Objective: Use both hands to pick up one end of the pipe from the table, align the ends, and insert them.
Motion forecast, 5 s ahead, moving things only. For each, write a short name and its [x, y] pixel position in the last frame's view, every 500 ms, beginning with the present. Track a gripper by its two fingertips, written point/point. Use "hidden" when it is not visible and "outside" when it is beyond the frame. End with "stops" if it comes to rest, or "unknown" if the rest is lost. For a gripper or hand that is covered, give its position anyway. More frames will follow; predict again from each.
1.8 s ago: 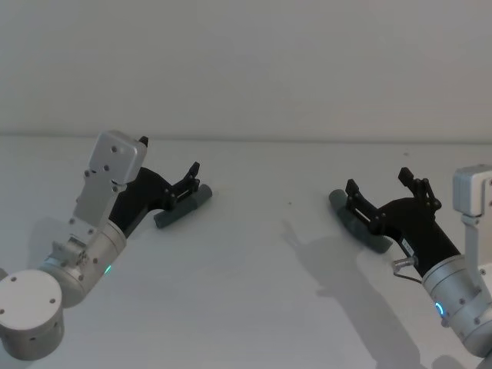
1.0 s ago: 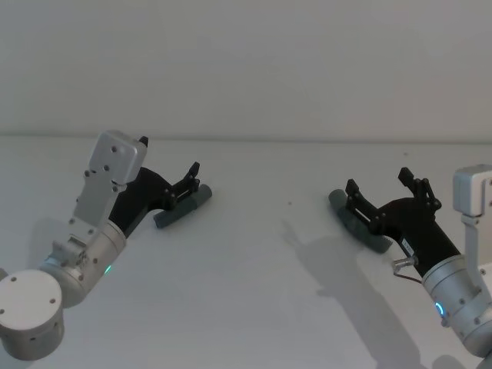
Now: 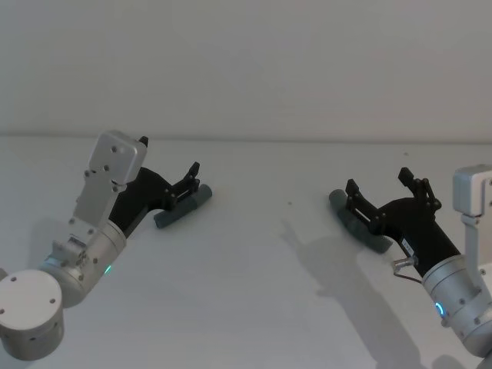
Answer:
robot's left gripper: [148, 140]/[196, 167] [148, 140]/[196, 167] [148, 141]/[195, 168] [147, 150]/[192, 178] [159, 160]/[198, 193] [167, 164]/[201, 199] [169, 170]/[202, 203] [172, 173]/[204, 204] [174, 177]/[206, 205] [179, 181]/[211, 209] [181, 185]/[213, 212]

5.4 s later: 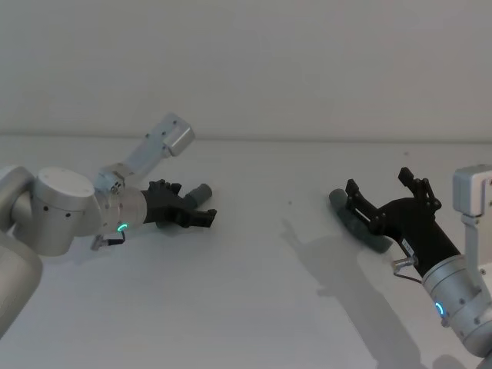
robot's left gripper: [180, 188]/[213, 215] [182, 192]/[212, 216] [189, 198]/[205, 211] stops
robot's right gripper: [351, 181]/[403, 168] [351, 181]/[403, 168] [351, 181]/[403, 168] [351, 181]/[403, 168] [347, 181]/[399, 168] [328, 187]/[376, 172] [319, 193]/[363, 177] [331, 198]/[374, 185] [337, 209]/[379, 194] [336, 215]/[376, 201] [334, 221]/[374, 207]

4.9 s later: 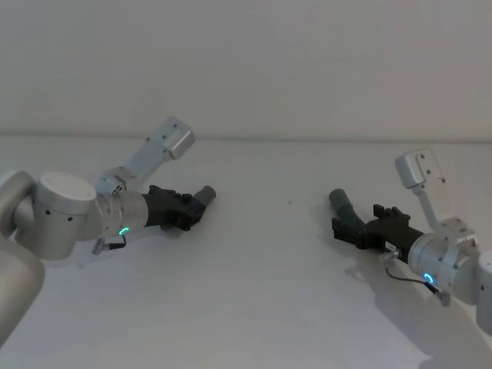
gray pipe with white connector: [191, 206] [191, 206] [191, 206] [191, 206] [191, 206] [193, 205] [201, 198] [209, 183] [217, 183] [227, 197] [226, 216]
curved gray corrugated pipe: [358, 223] [358, 223] [358, 223] [357, 223] [356, 223] [356, 221] [358, 210] [361, 198] [361, 211] [361, 228] [364, 253]
robot's left gripper: [191, 201]/[202, 209] [191, 201]/[202, 209] [191, 201]/[202, 209] [191, 201]/[202, 209] [191, 201]/[202, 209] [192, 200]/[203, 209] [201, 190]/[211, 200] [208, 174]/[218, 185] [217, 174]/[225, 187] [223, 190]/[227, 204] [222, 209]/[223, 225]
robot's right gripper: [334, 220]/[374, 205] [334, 224]/[373, 209] [342, 221]/[364, 213] [351, 219]/[357, 217] [351, 219]/[357, 217] [351, 219]/[357, 216] [355, 204]/[360, 202] [360, 195]/[365, 192] [361, 211]/[364, 206] [362, 229]/[365, 223] [368, 255]/[369, 248]

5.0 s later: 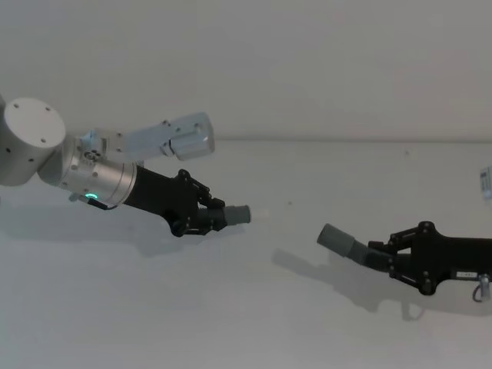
gray pipe with white connector: [226, 216] [229, 223] [238, 225] [245, 226] [252, 228] [256, 229] [255, 234] stops
curved gray corrugated pipe: [364, 253] [367, 264] [359, 261] [353, 263] [349, 268] [348, 265] stops
robot's left gripper: [222, 209]/[223, 225] [226, 216]/[225, 232] [235, 218]/[233, 234] [243, 218]/[241, 235] [249, 219]/[246, 236] [253, 221]/[250, 238] [252, 226]/[248, 243] stops
robot's right gripper: [368, 255]/[369, 248] [371, 266]/[370, 259] [362, 261]/[362, 254] [355, 267]/[356, 259] [352, 269]/[353, 262] [351, 267]/[352, 260] [353, 264]/[353, 257] [356, 264]/[357, 257] [358, 268]/[358, 261] [356, 268]/[357, 260] [355, 265]/[355, 258]

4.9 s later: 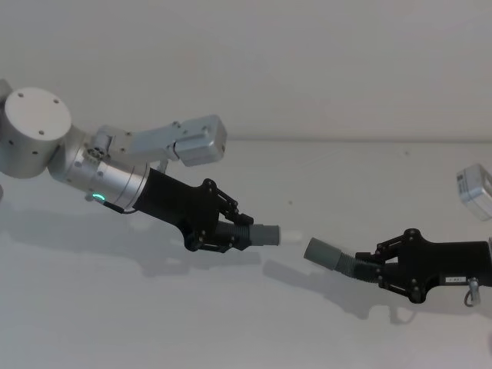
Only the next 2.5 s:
gray pipe with white connector: [254, 234] [254, 234] [255, 235] [258, 238] [261, 239] [263, 240]
robot's left gripper: [250, 227]/[248, 244] [249, 226]/[247, 243] [250, 227]/[247, 244] [253, 231]/[250, 248] [258, 232]/[255, 249] [260, 233]/[257, 250]

